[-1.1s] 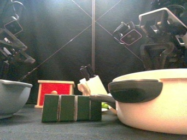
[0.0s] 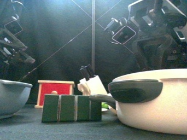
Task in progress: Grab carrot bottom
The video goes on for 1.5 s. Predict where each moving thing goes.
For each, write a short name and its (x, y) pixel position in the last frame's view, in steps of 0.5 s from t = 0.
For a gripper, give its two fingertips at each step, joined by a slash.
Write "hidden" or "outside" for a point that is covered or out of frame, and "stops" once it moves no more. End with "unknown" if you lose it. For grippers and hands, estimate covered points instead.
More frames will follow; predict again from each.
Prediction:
white pot with gray handles: (155, 101) (157, 94) (155, 96) (156, 100)
right gripper: (147, 82)/(157, 82) (150, 94)/(160, 94) (147, 96)/(159, 96) (146, 90)/(158, 91)

